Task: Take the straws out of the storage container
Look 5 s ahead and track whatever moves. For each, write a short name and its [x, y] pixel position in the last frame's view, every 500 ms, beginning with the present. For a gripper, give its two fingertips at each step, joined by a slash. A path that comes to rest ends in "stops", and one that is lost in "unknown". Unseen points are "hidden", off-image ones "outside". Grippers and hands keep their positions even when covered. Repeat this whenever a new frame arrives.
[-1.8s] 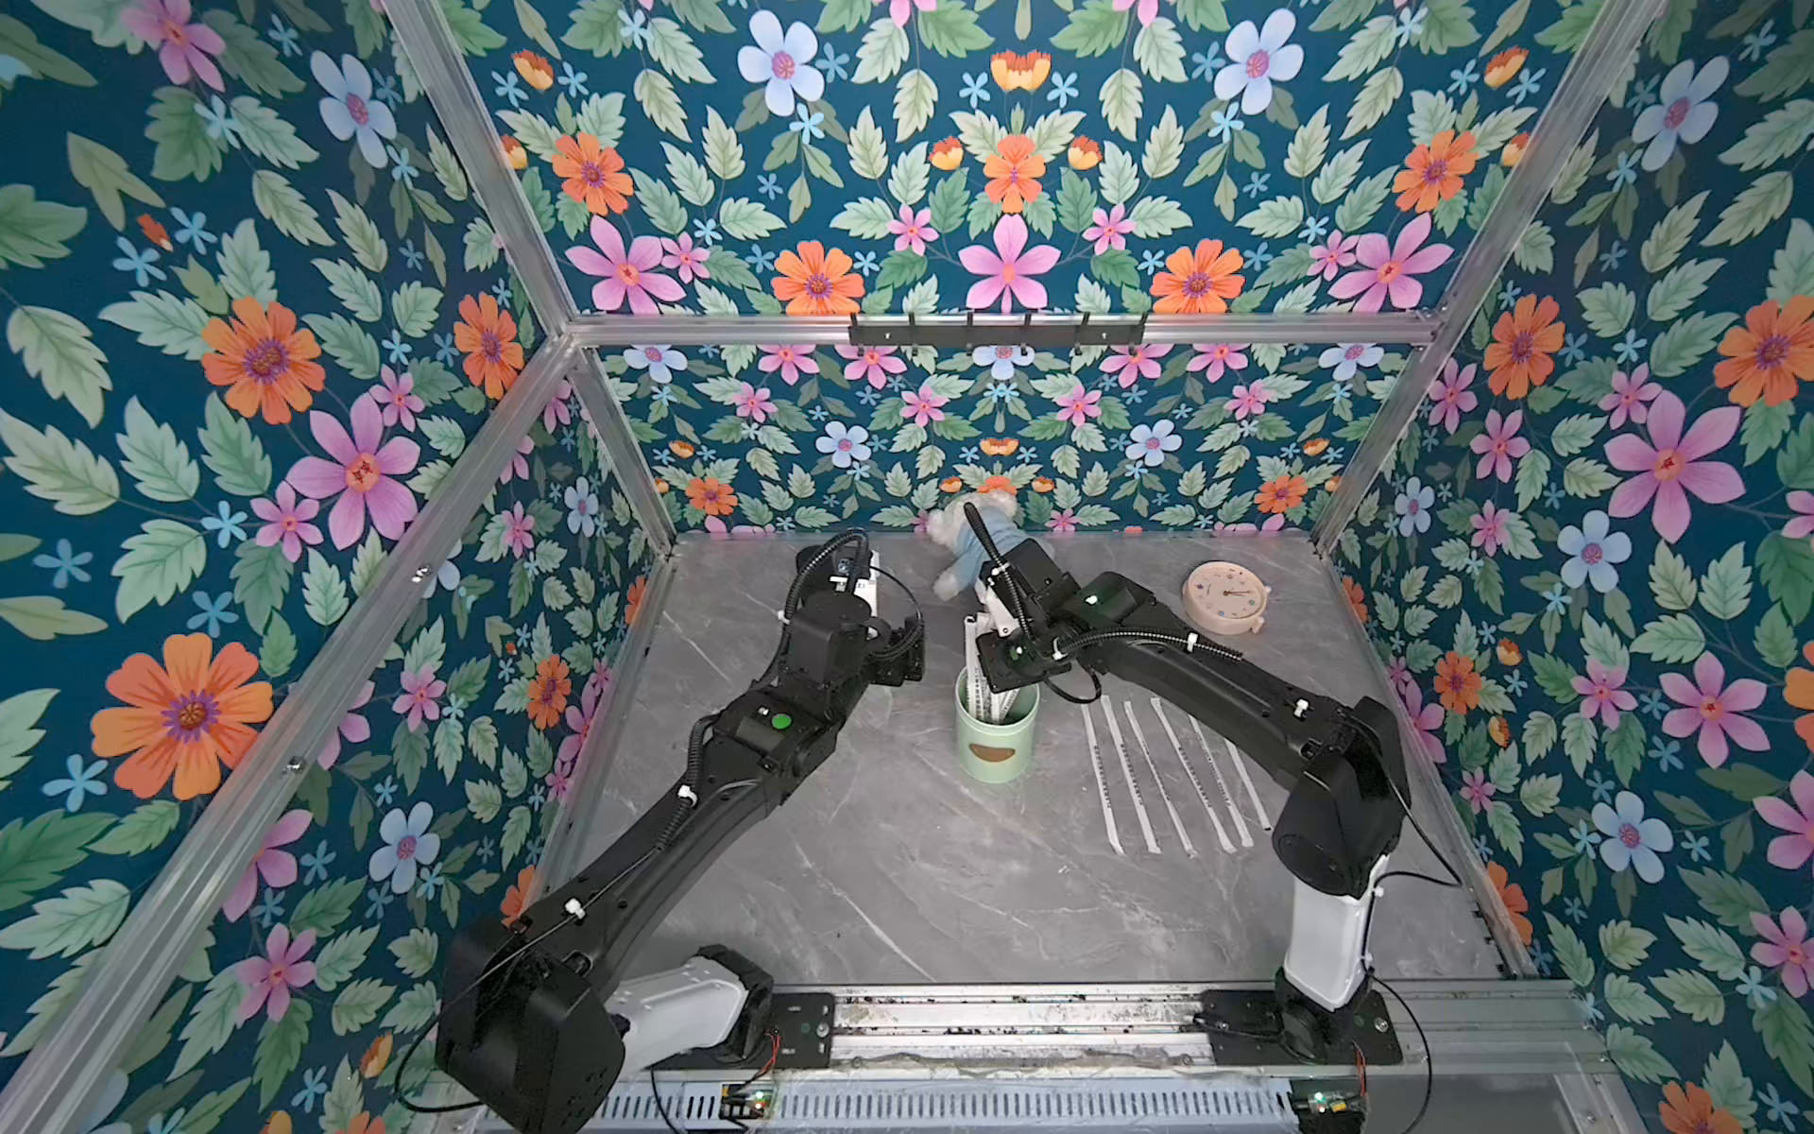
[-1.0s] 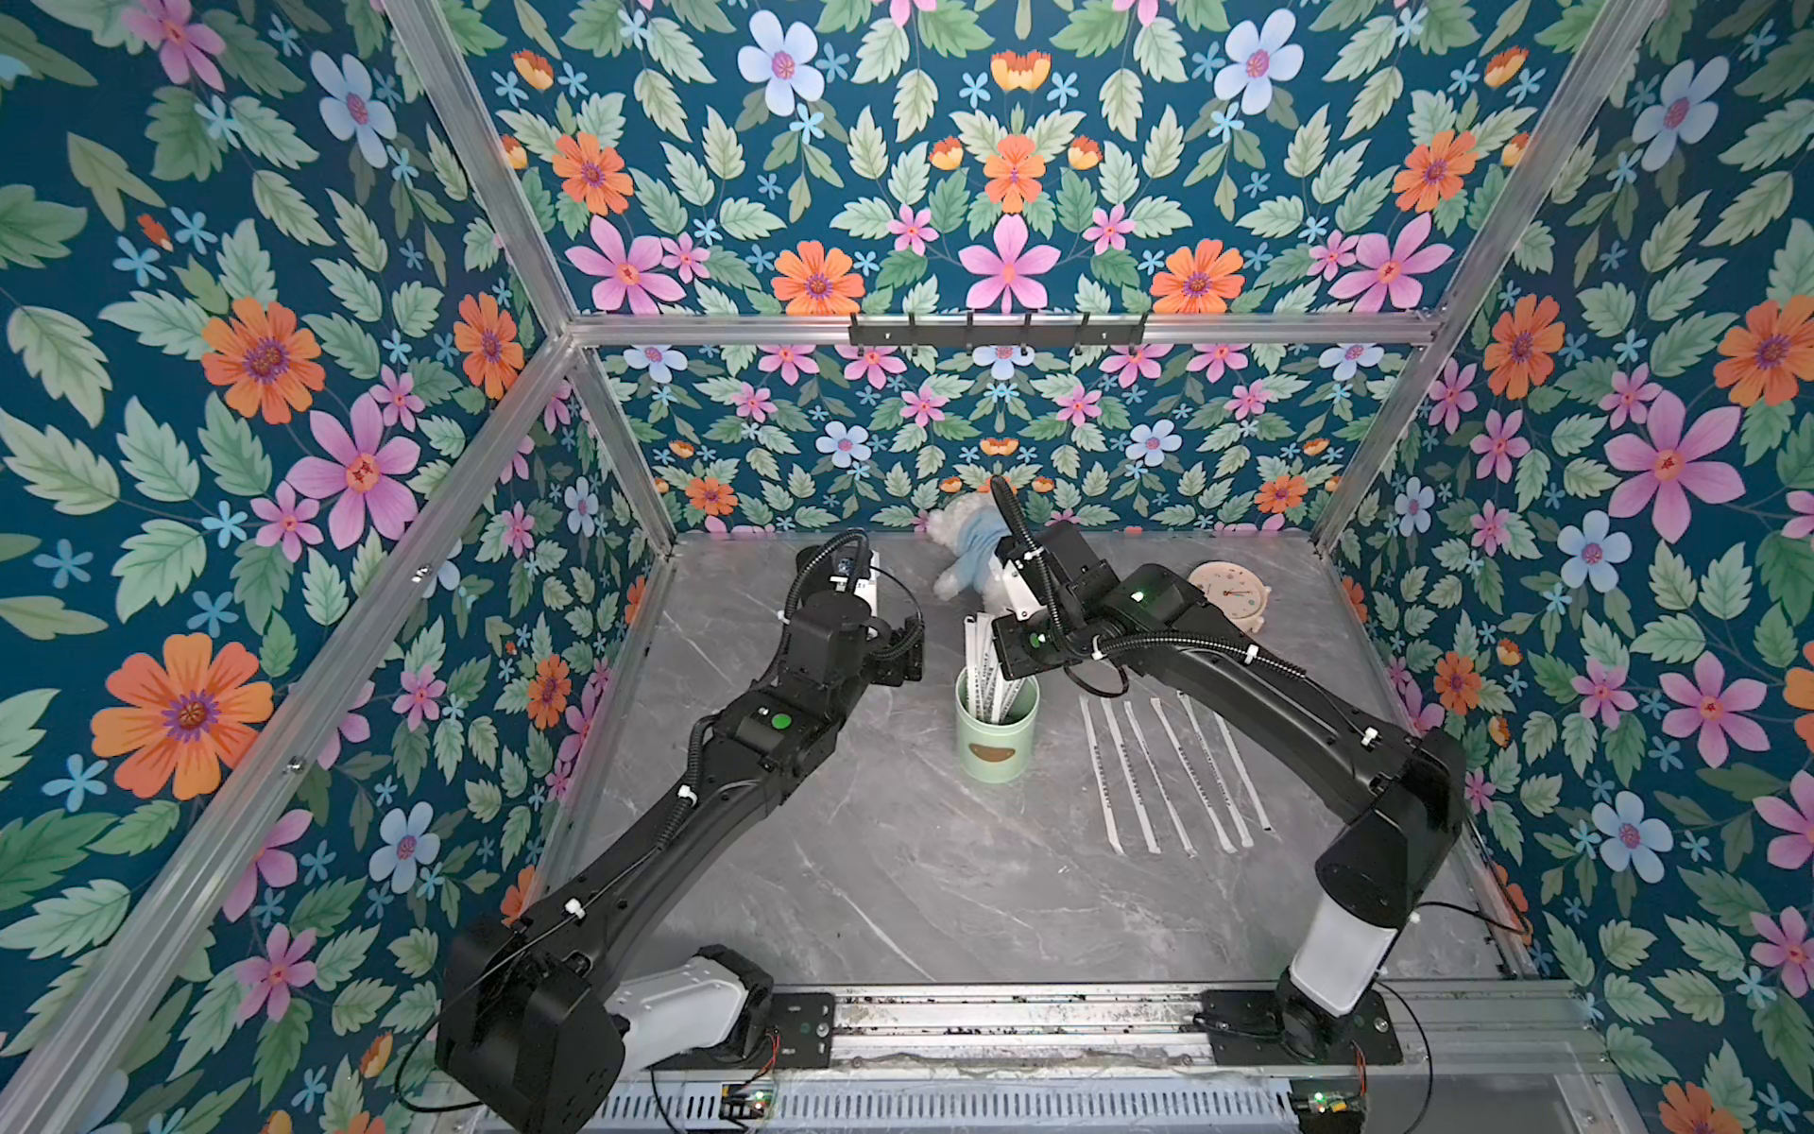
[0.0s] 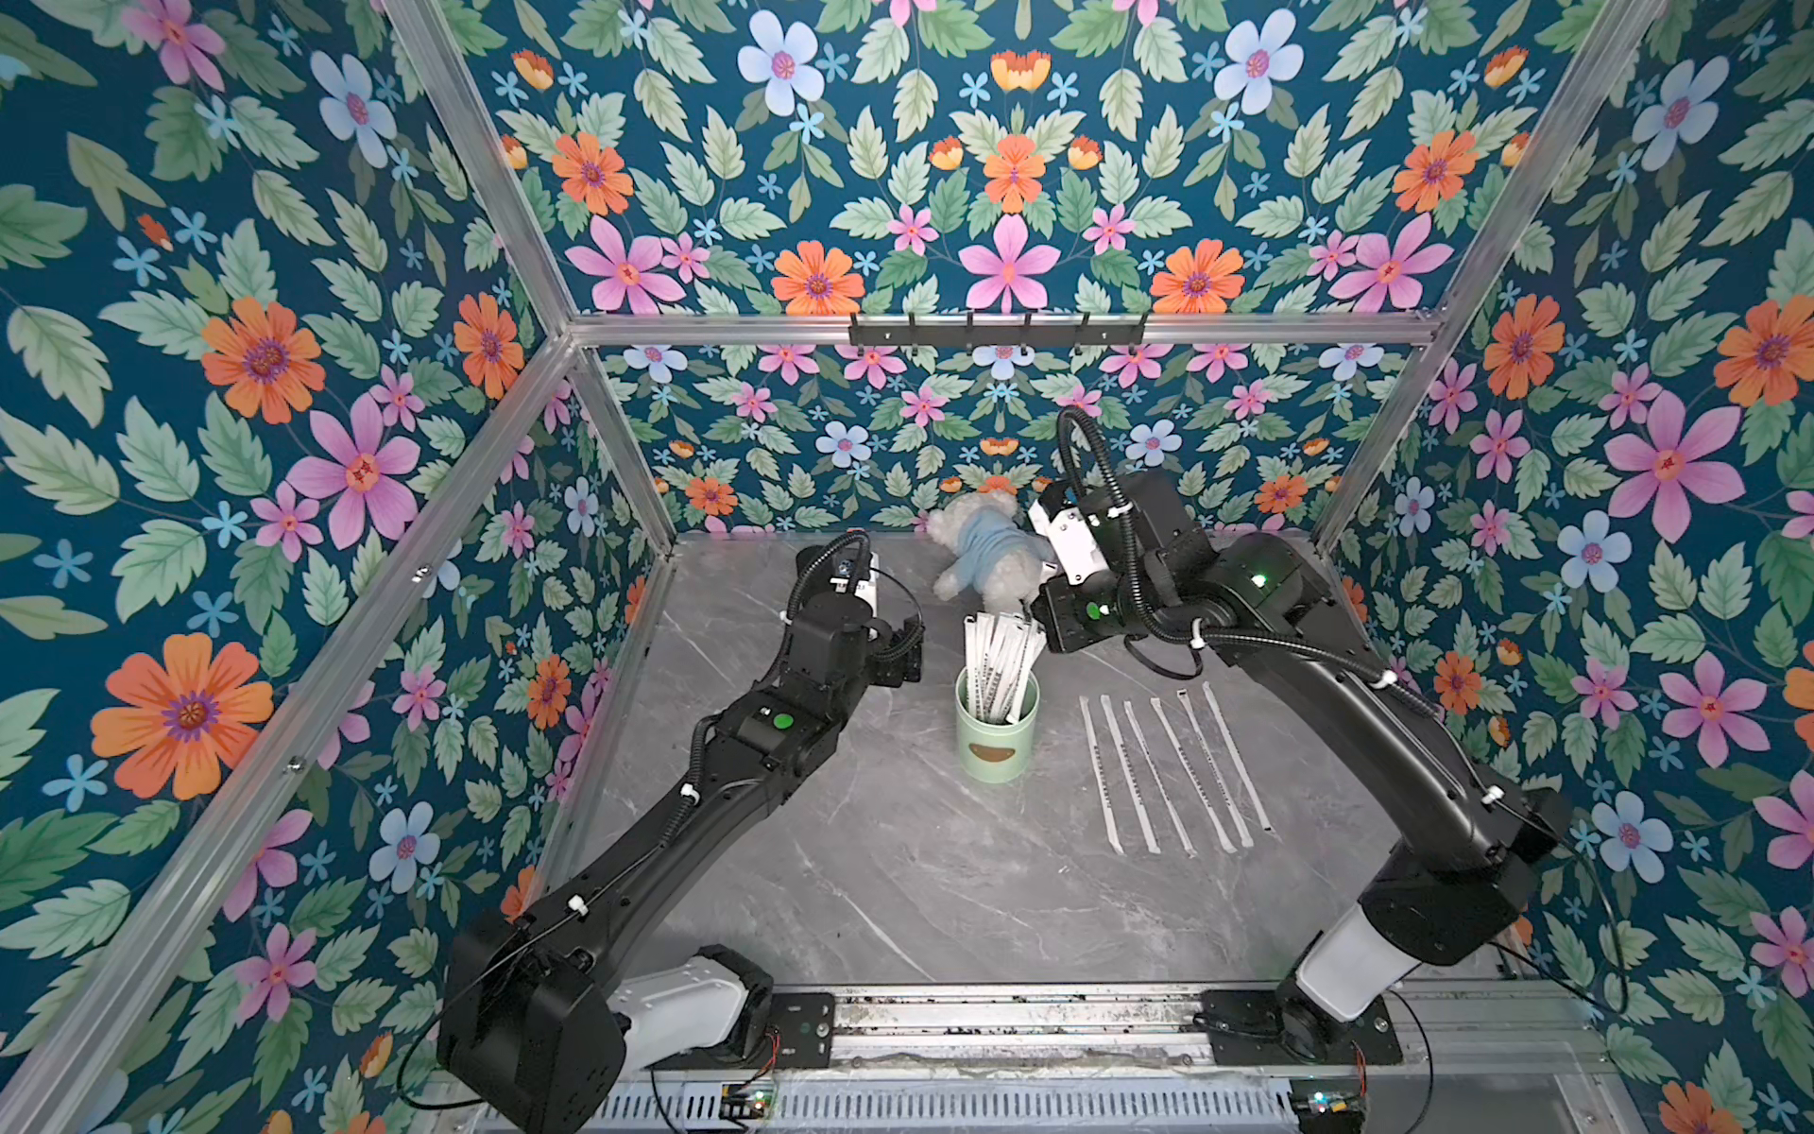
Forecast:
white paper-wrapped straw: [1023, 663] [1137, 676] [1259, 723] [1289, 757] [1285, 765] [1278, 761] [1271, 757] [1256, 752] stops
robot's right gripper: [1035, 609]/[1038, 608] [1156, 605]/[1158, 605] [1261, 653]/[1262, 653] [1278, 692]/[1279, 692] [1265, 698]/[1265, 698] [1262, 687]/[1262, 687] [1256, 699]/[1258, 698] [1246, 698]/[1257, 696] [1196, 650]/[1210, 650] [1010, 678]/[1030, 674] [959, 674]/[976, 670]

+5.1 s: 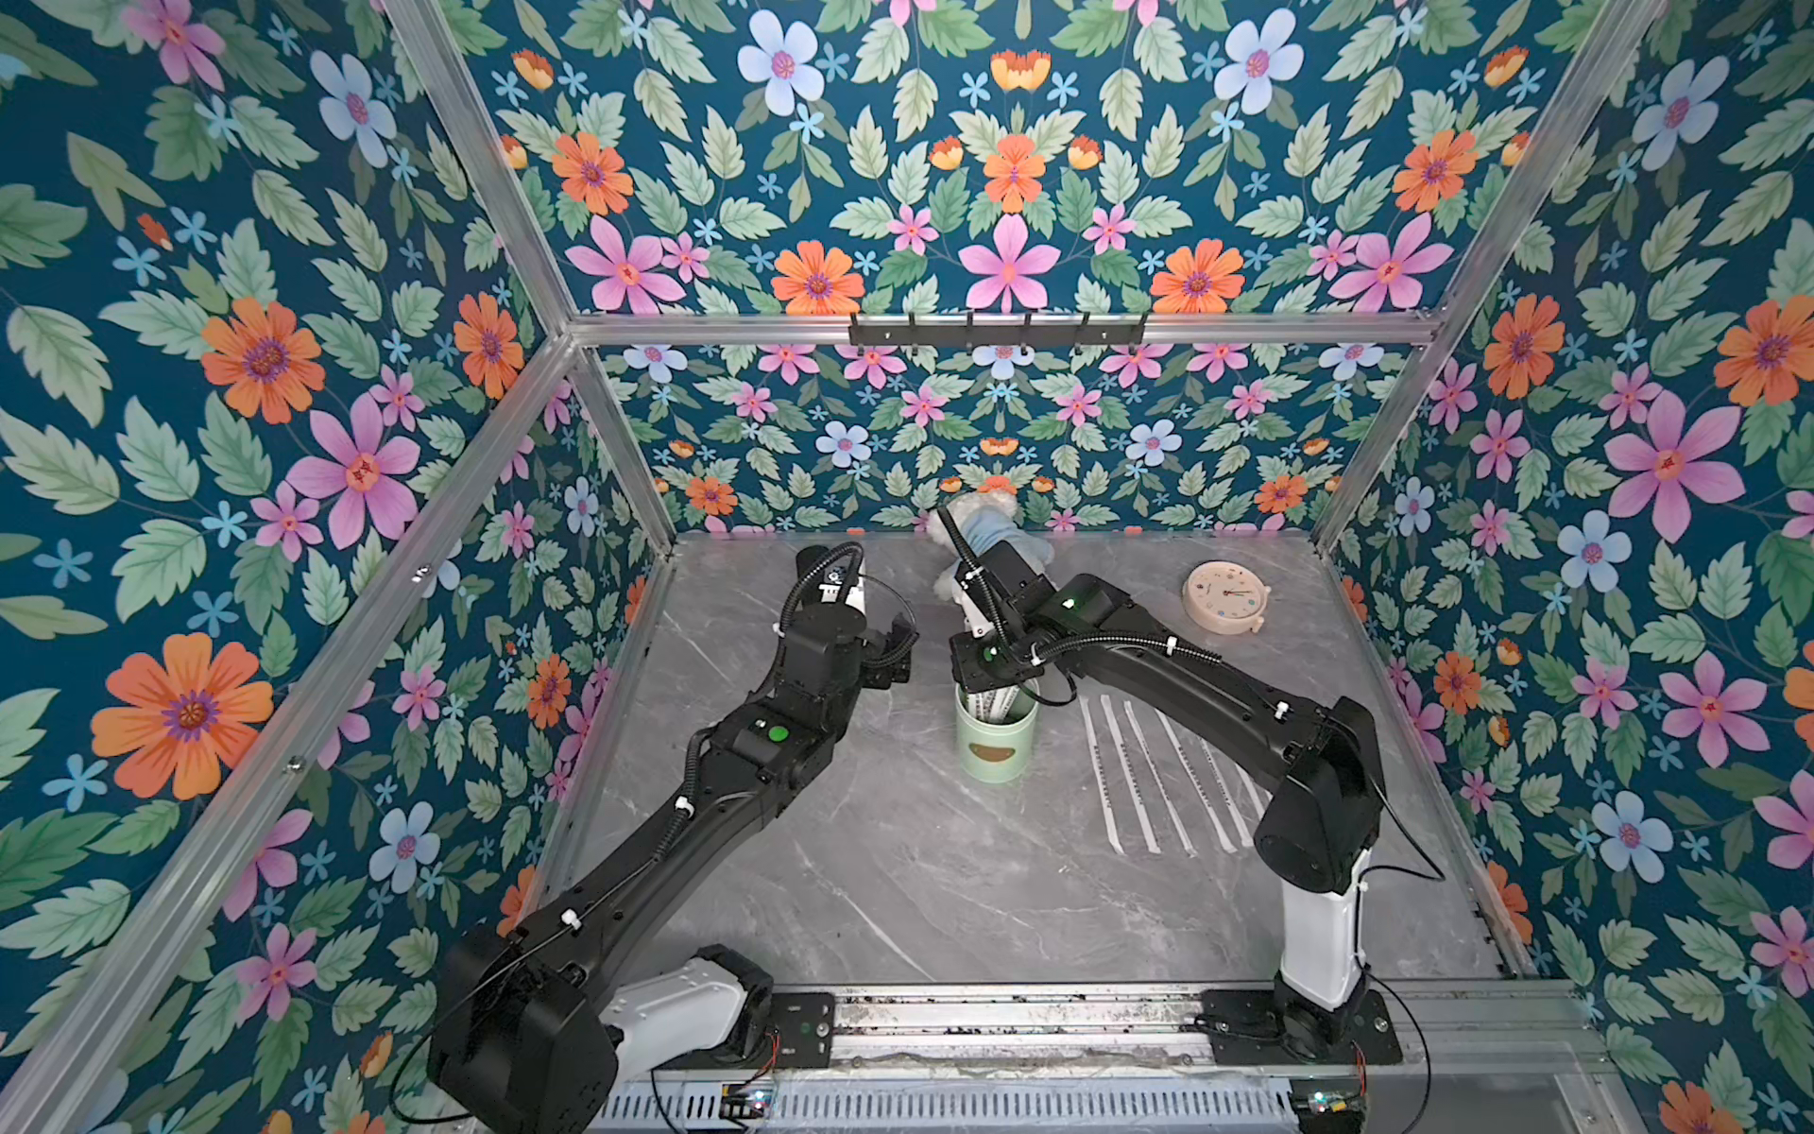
white paper-wrapped straw: [995, 695] [995, 695] [995, 695] [995, 695] [995, 696] [996, 700] [998, 699] [1001, 693] [1039, 669] [1147, 675] [1278, 729]
robot's right gripper: [957, 674]/[974, 670] [962, 670]/[979, 667] [957, 662]/[974, 659] [963, 666]/[974, 663] [970, 668]/[974, 668] [979, 666]/[983, 665] [987, 666]/[992, 665] [991, 648]/[992, 648] [1032, 614]/[1032, 614] [1195, 609]/[1196, 609] [1292, 667]/[1293, 667]

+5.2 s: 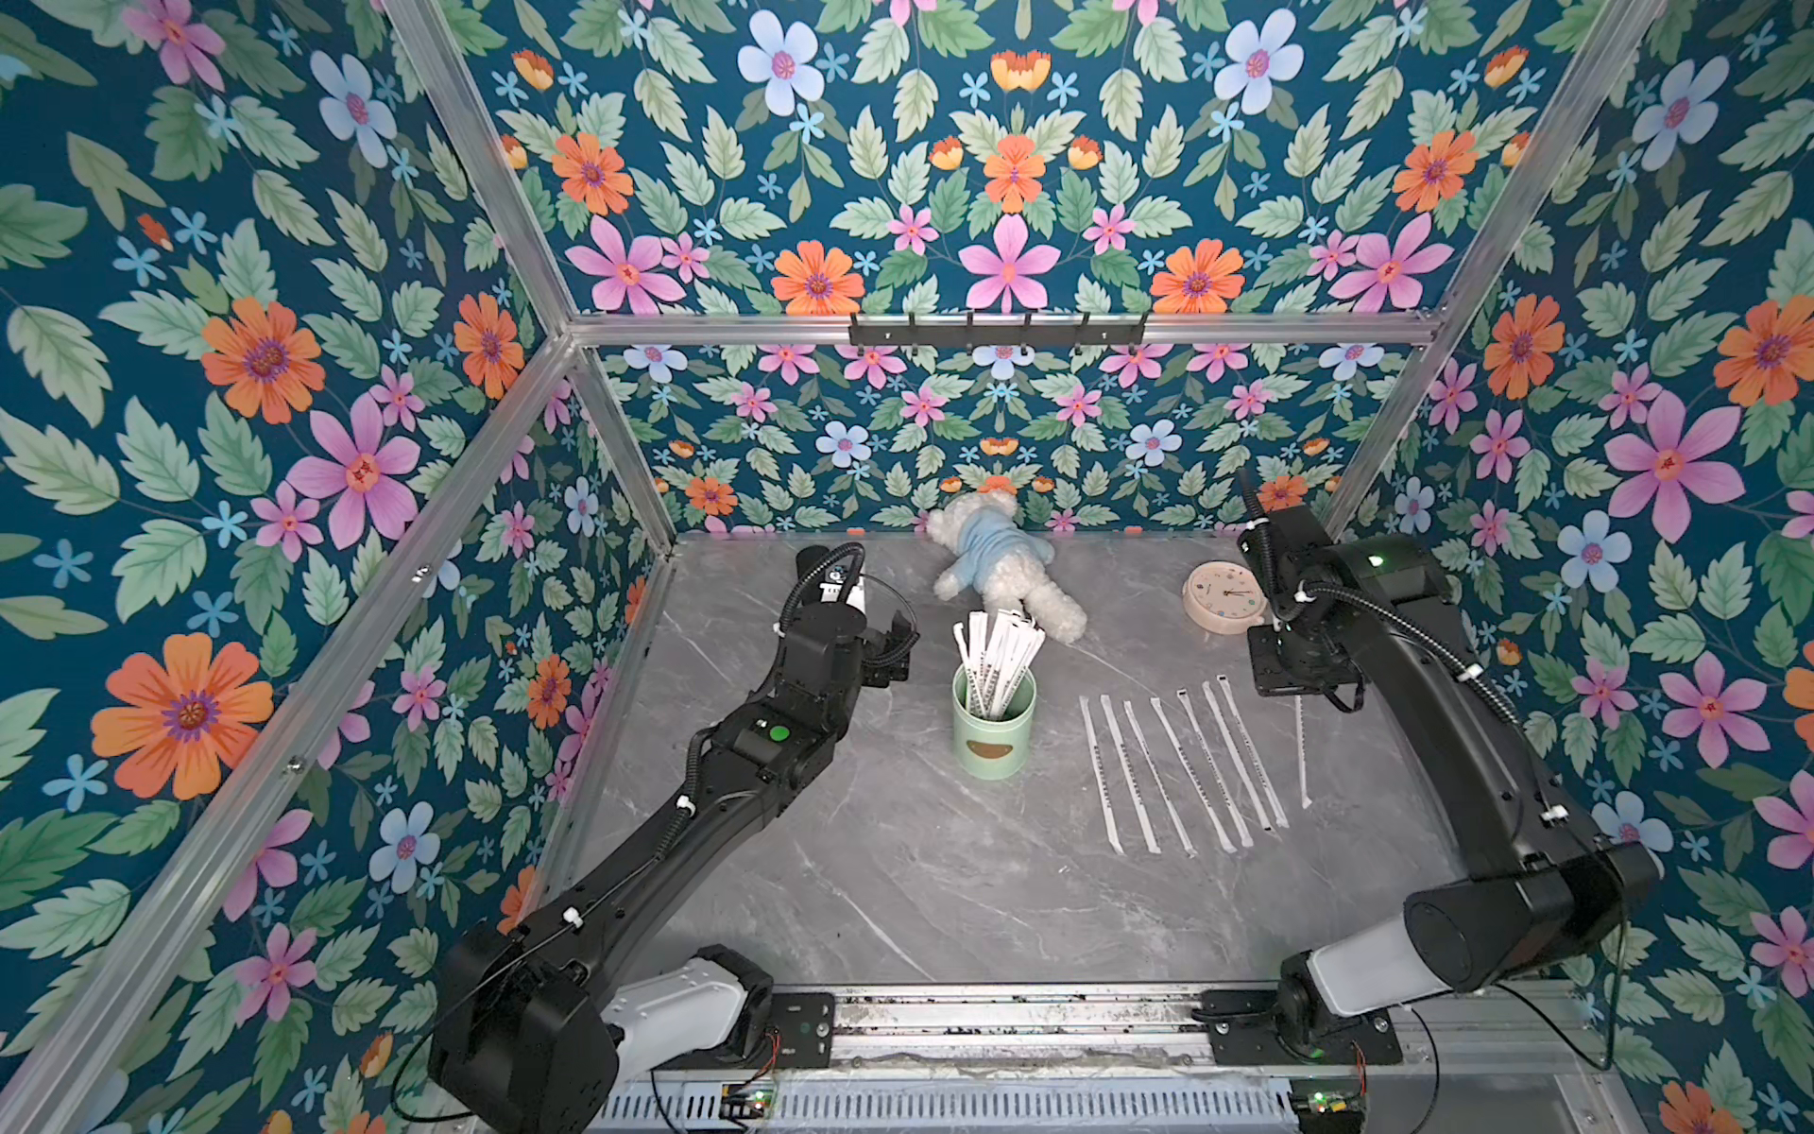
robot's right gripper: [1298, 682]/[1298, 682] [1288, 689]/[1289, 689] [1274, 685]/[1274, 685] [1276, 696]/[1276, 696] [1270, 696]/[1271, 696] [1269, 693]/[1276, 693] [1198, 671]/[1208, 671] [1018, 639]/[1034, 638] [959, 660]/[974, 656] stops

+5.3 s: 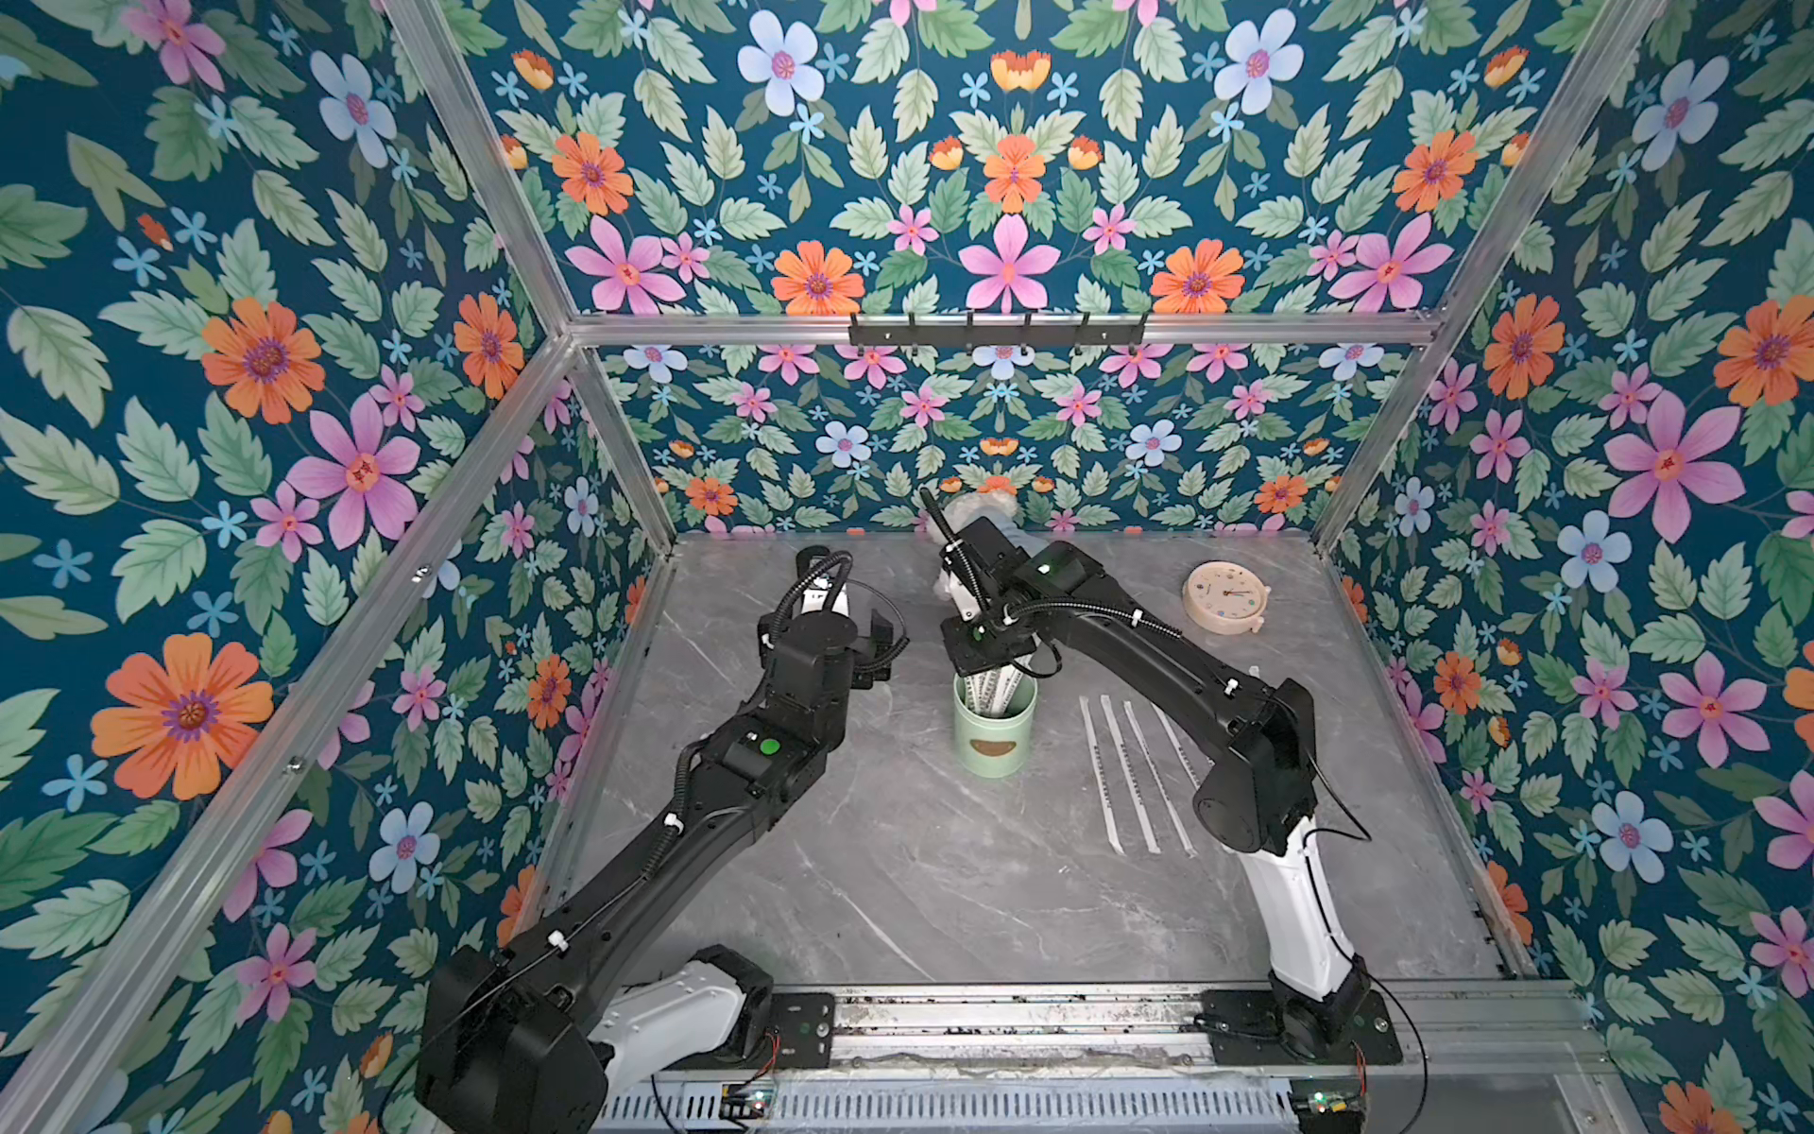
white paper-wrapped straw: [989, 692] [990, 690] [995, 683] [1025, 676] [1076, 698] [1100, 761] [1080, 778] stops
robot's right gripper: [961, 661]/[966, 659] [970, 656]/[973, 655] [984, 633]/[988, 632] [1013, 601]/[1016, 600] [1087, 620]/[1090, 620] [1092, 695]/[1094, 695] [1075, 712]/[1077, 712] [1071, 721]/[1076, 721] [1071, 718]/[1079, 718] [1082, 705]/[1092, 705] [1049, 689]/[1067, 691]

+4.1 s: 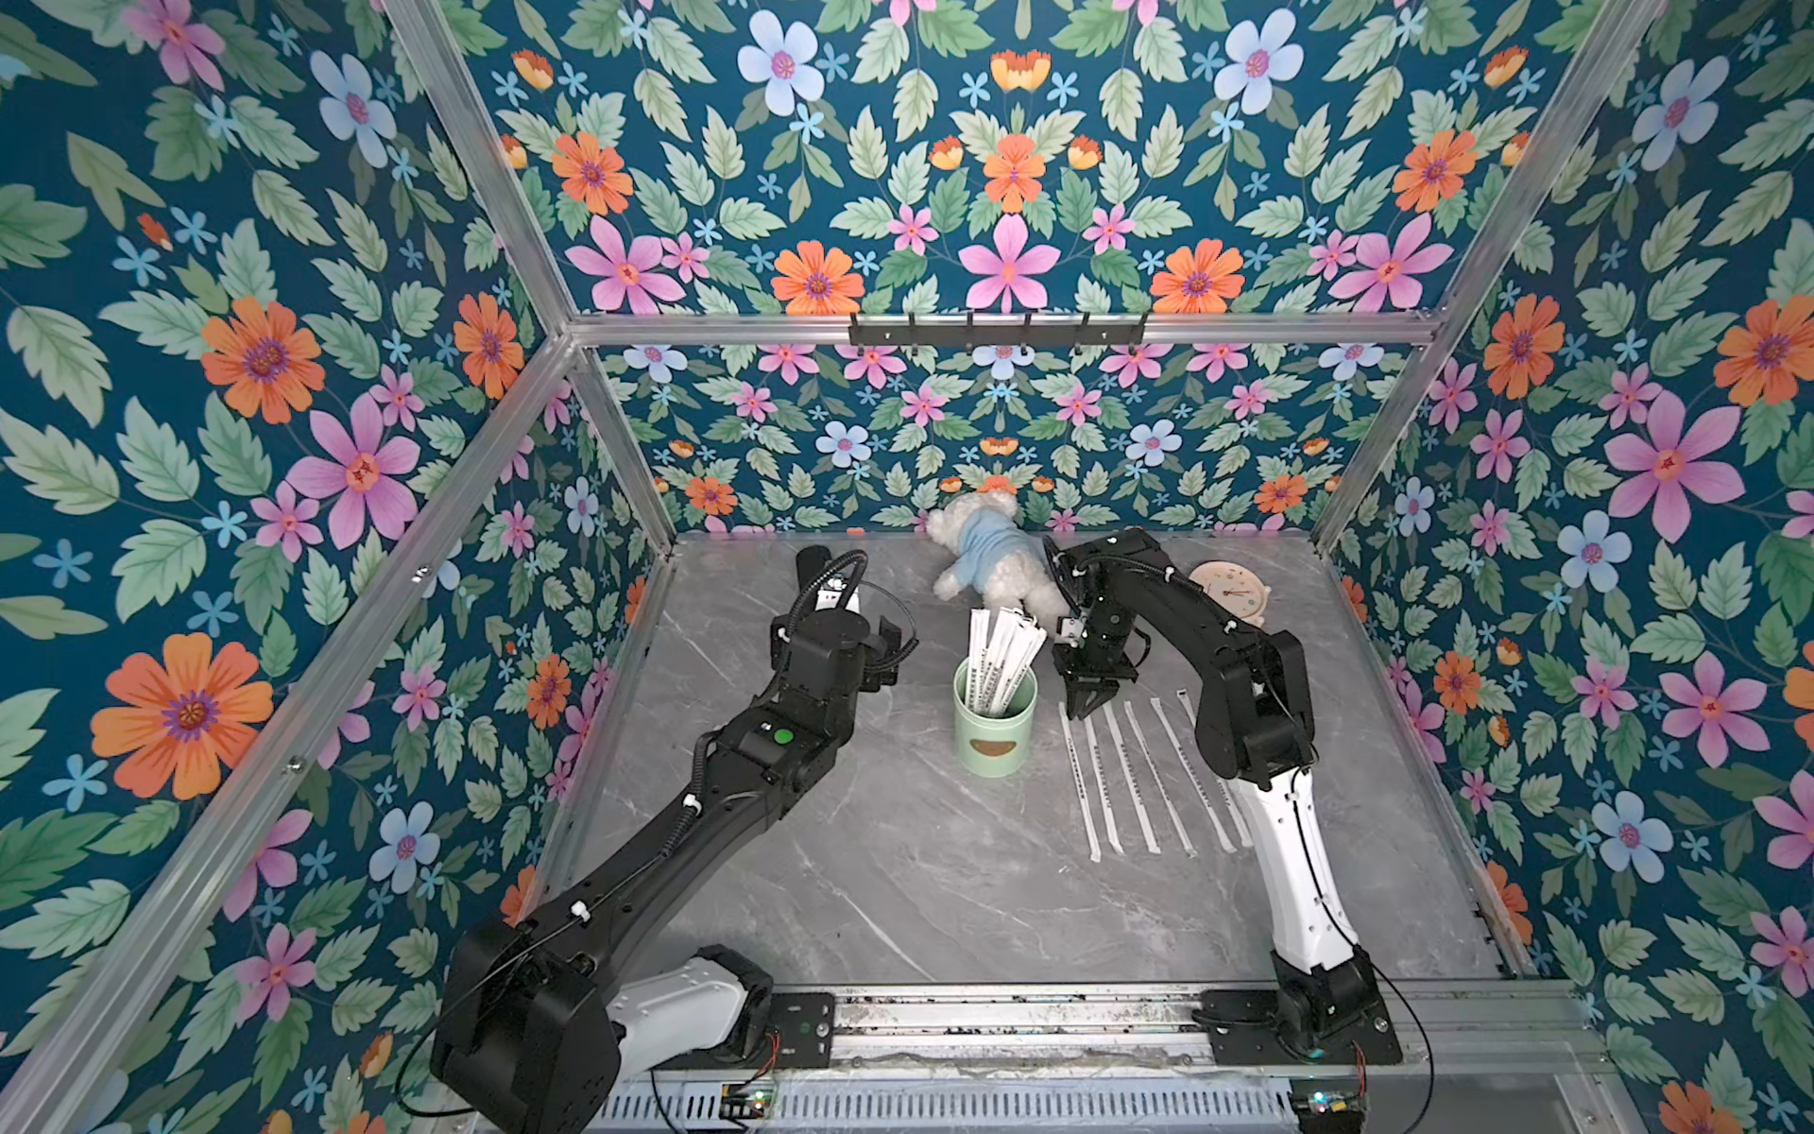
robot's right gripper: [1073, 718]/[1081, 718] [1076, 706]/[1087, 706] [1043, 679]/[1059, 682] [1023, 662]/[1035, 664] [1025, 656]/[1030, 656] [1033, 653]/[1036, 654] [1041, 650]/[1044, 650] [1040, 618]/[1042, 617] [1053, 612]/[1055, 611] [1054, 601]/[1056, 600] [1046, 589]/[1047, 589]

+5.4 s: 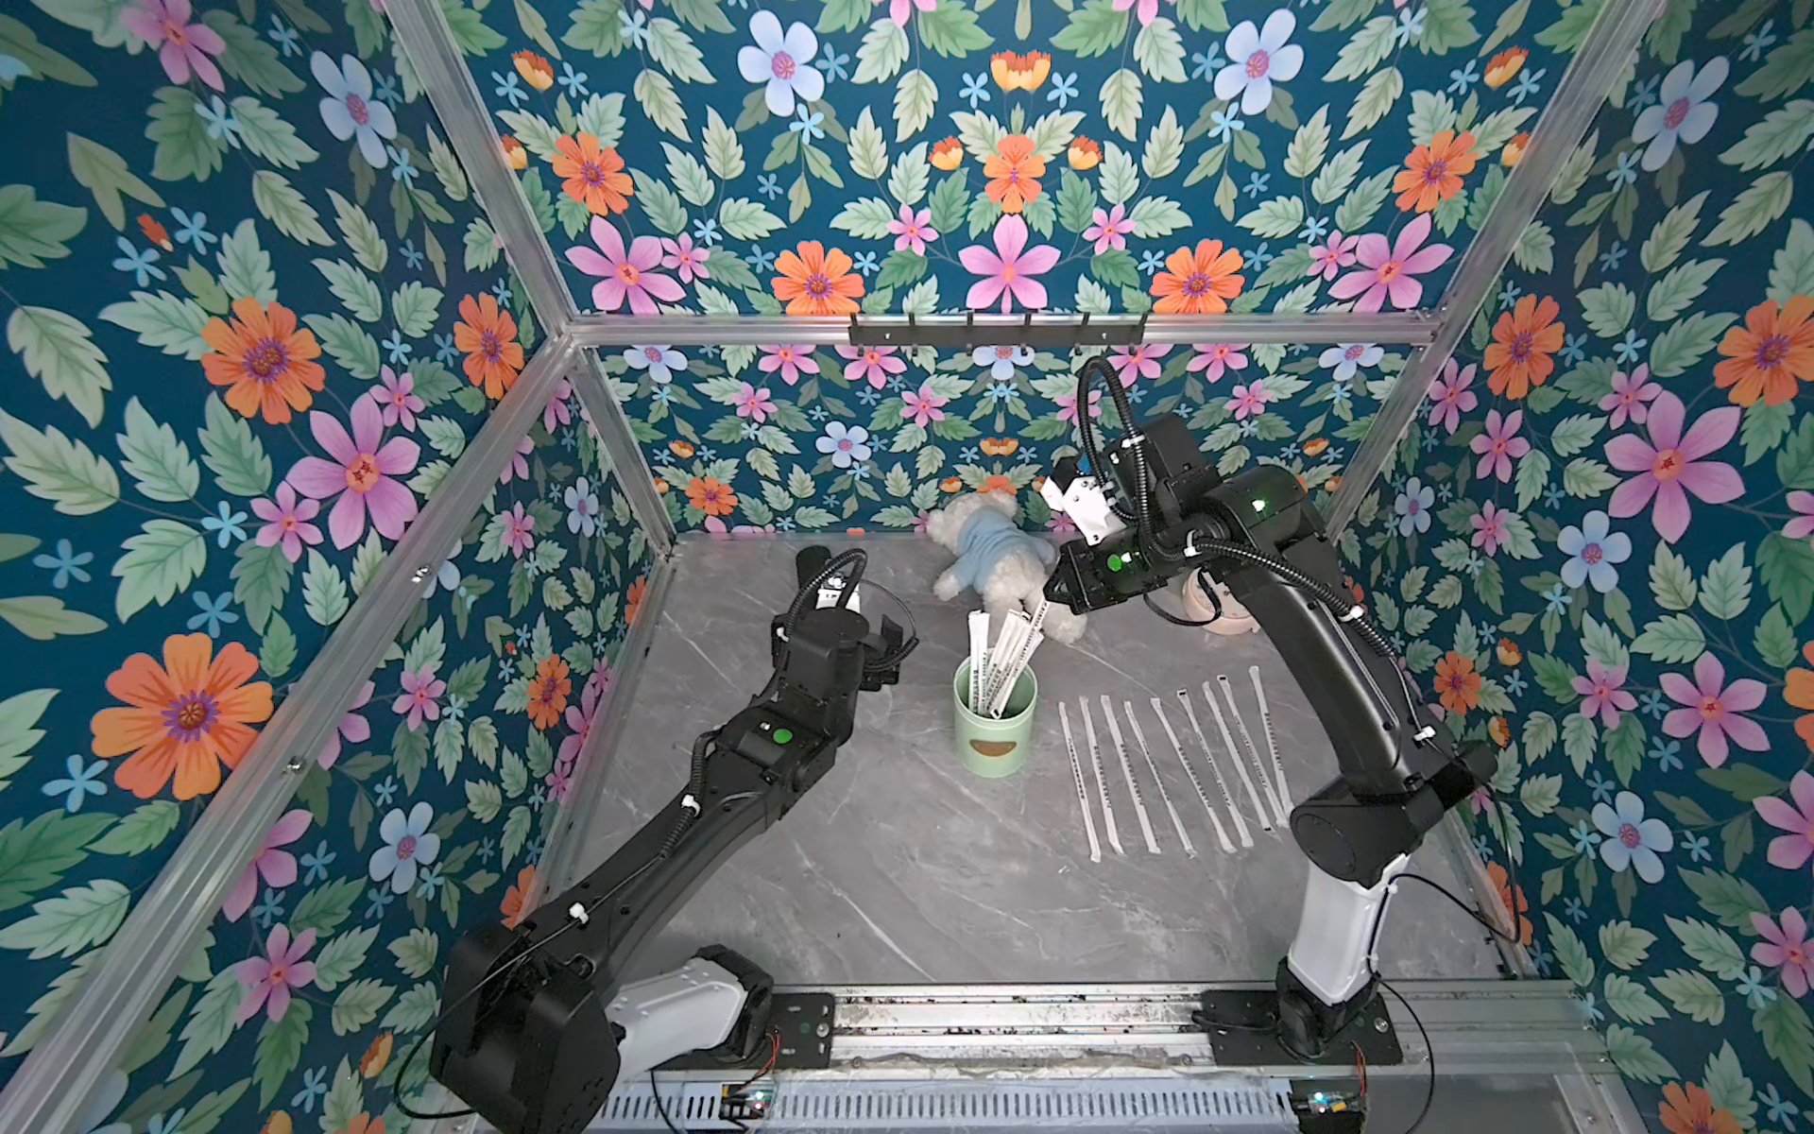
white paper-wrapped straw: [1015, 663] [1034, 674] [1051, 692] [1056, 652] [1124, 637] [1264, 654] [1358, 697] hidden hidden [1326, 760] [1324, 761]
robot's right gripper: [1047, 593]/[1049, 592] [1072, 624]/[1072, 623] [1084, 644]/[1085, 644] [1088, 587]/[1089, 587] [1144, 583]/[1144, 583] [1260, 594]/[1260, 594] [1350, 658]/[1350, 658] [1349, 713]/[1349, 713] [1337, 703]/[1337, 703] [1332, 698]/[1337, 698] [1322, 694]/[1334, 695]

